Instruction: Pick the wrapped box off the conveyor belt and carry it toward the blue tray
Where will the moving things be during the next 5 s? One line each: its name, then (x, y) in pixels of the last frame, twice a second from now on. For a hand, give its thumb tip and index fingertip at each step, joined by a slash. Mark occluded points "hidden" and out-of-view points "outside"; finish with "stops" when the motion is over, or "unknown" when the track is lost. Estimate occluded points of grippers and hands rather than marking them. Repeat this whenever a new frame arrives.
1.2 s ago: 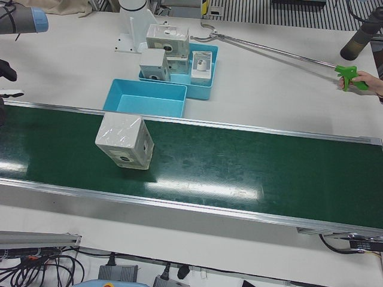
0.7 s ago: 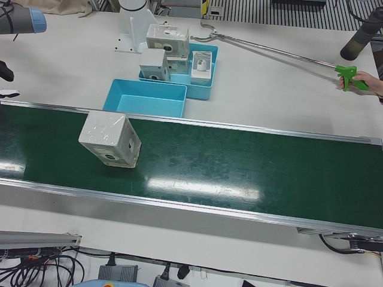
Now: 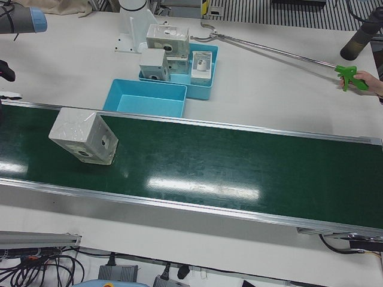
large plastic-wrapped white box: (84, 136) (67, 134) (51, 132) (36, 130) (21, 128) (14, 119) (11, 107) (26, 91) (81, 67) (109, 61) (136, 56)
left hand (five-fingered robot hand): (22, 97)/(0, 151) (30, 92)/(1, 156) (32, 91)/(1, 159) (30, 94)/(2, 158) (28, 98)/(1, 150) (27, 95)/(4, 139) (27, 87)/(8, 127) (43, 75)/(29, 110) (98, 52)/(89, 83) (122, 47)/(120, 75) (144, 43)/(148, 68)

